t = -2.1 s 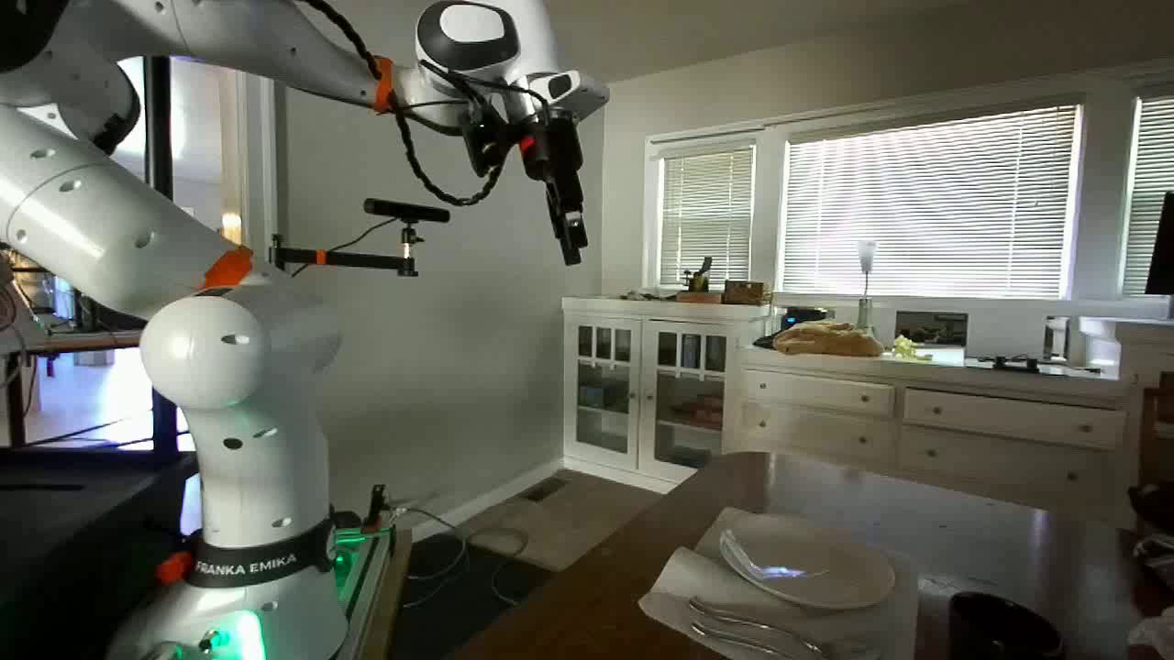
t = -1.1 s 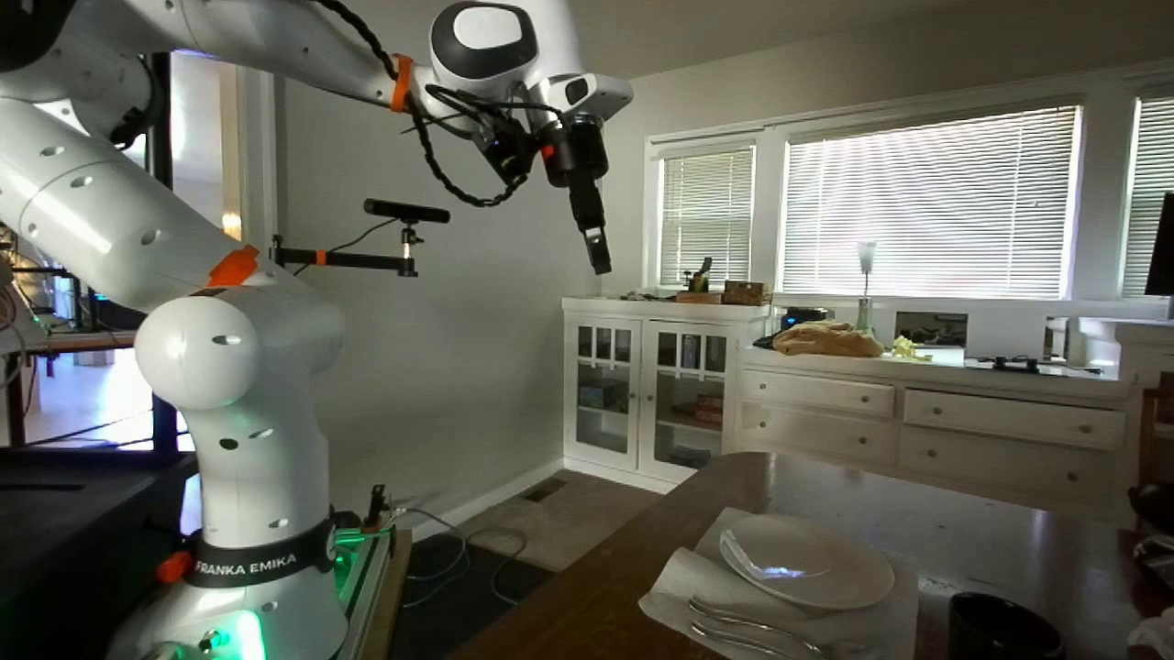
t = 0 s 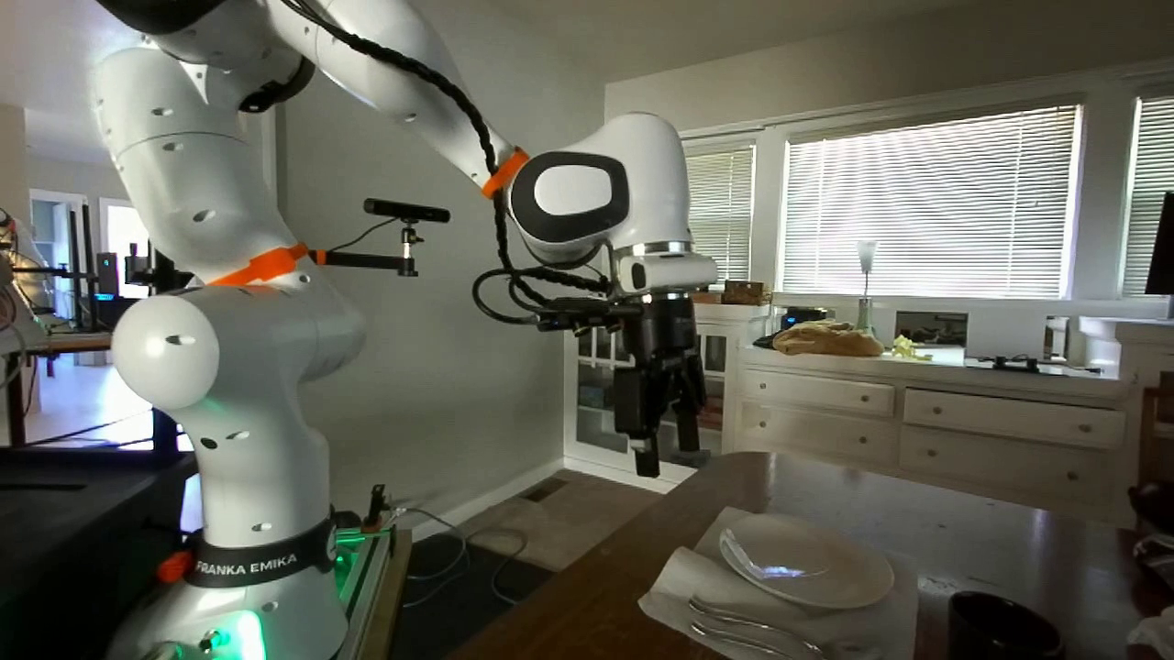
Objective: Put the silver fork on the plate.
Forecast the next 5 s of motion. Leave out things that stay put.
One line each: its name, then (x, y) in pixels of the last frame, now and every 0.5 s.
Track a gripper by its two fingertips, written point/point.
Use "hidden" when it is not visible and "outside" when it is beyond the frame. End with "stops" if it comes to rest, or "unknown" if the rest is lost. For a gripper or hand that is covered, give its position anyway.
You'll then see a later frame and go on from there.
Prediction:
gripper: (651, 476)/(688, 453) (655, 490)/(693, 466) (700, 554)/(735, 519) (733, 605)/(759, 573) (752, 636)/(768, 613) (765, 637)/(781, 613) (770, 643)/(786, 622) (771, 642)/(786, 622) (771, 642)/(786, 622) (777, 643)/(785, 632) (772, 650)/(783, 635)

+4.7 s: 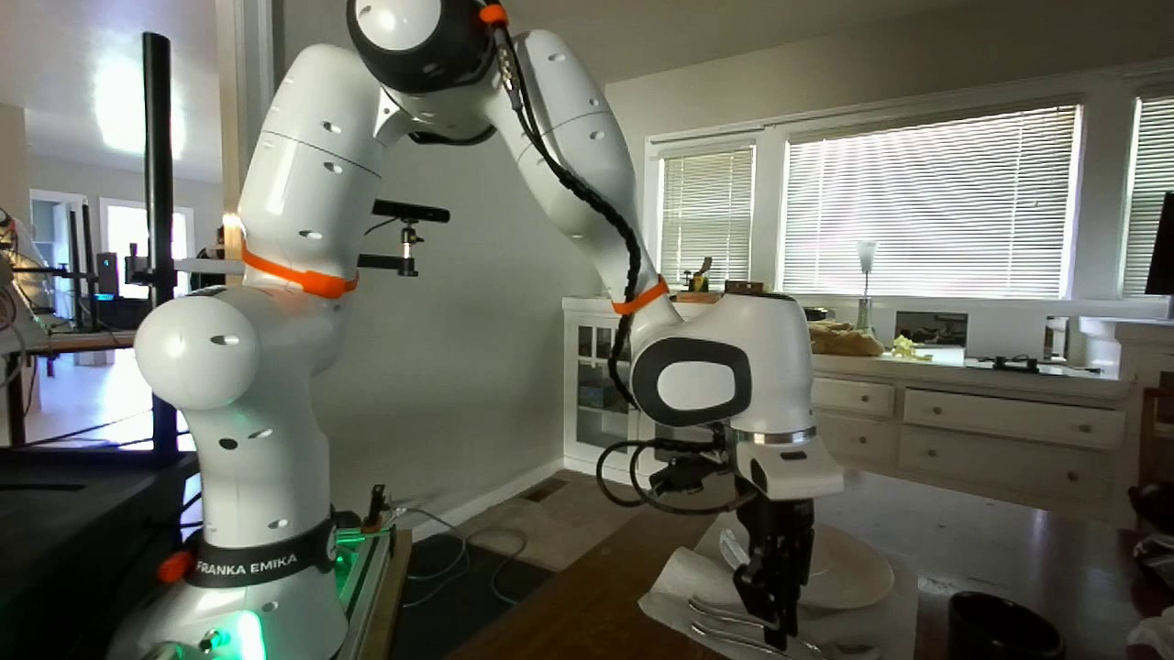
silver fork: (758, 649) (758, 649) (758, 649) (759, 649) (764, 646) (771, 620) (761, 576) (754, 546) stops
gripper: (776, 646)/(786, 633) (767, 654)/(778, 638) outside/(774, 643) outside/(767, 657) (768, 658)/(772, 653) (768, 623)/(769, 617) (763, 575)/(761, 569) (747, 546)/(743, 542) (751, 550)/(746, 545) stops

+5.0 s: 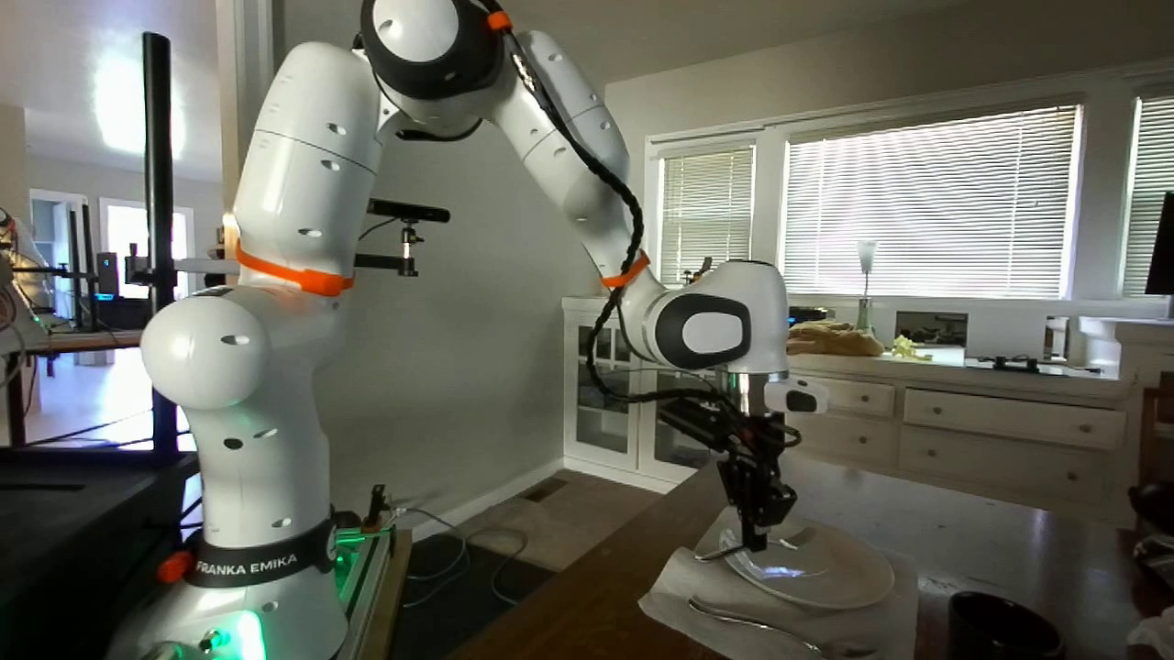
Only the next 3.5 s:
silver fork: (759, 544) (778, 546) (783, 566) stops
gripper: (757, 550)/(752, 546) (780, 550)/(774, 546) (785, 566)/(779, 562) (791, 568)/(782, 563) (810, 560)/(772, 541) (813, 523)/(775, 500) (779, 492)/(769, 472) (753, 462)/(759, 440)

